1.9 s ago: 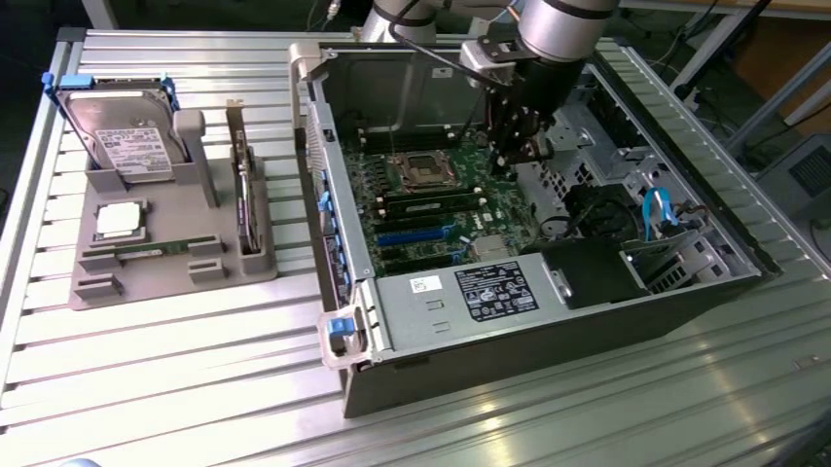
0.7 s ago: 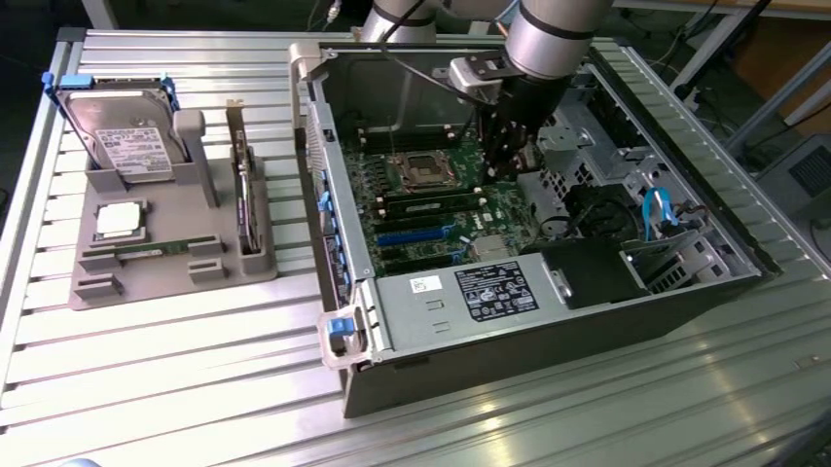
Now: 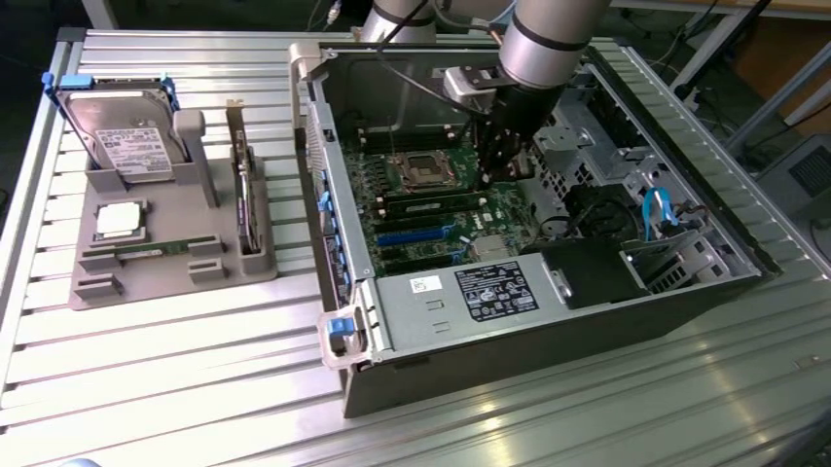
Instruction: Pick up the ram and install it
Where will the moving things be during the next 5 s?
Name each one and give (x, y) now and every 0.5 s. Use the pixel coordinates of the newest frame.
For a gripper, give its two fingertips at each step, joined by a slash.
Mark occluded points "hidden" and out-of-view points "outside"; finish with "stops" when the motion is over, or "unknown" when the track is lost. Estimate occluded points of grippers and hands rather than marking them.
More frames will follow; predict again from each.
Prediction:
black robot gripper: (482, 189)/(480, 184) (479, 191)/(477, 186) (477, 194)/(476, 189) (476, 197)/(475, 191) (475, 198)/(474, 193) (475, 198)/(474, 193) (472, 196)/(470, 191) (464, 196)/(462, 190) (453, 197)/(452, 192) (443, 198)/(442, 193) (439, 198)/(438, 193)

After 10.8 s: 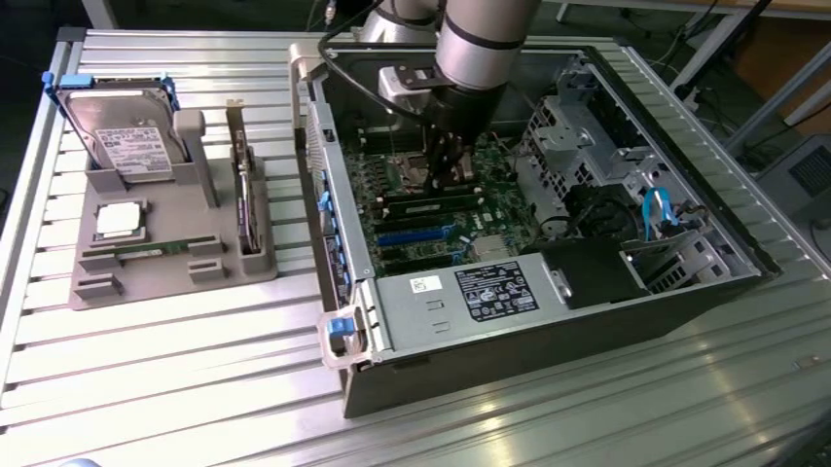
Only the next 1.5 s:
black robot gripper: (434, 193)/(432, 188) (435, 191)/(433, 185) (437, 185)/(436, 180) (440, 177)/(439, 172)

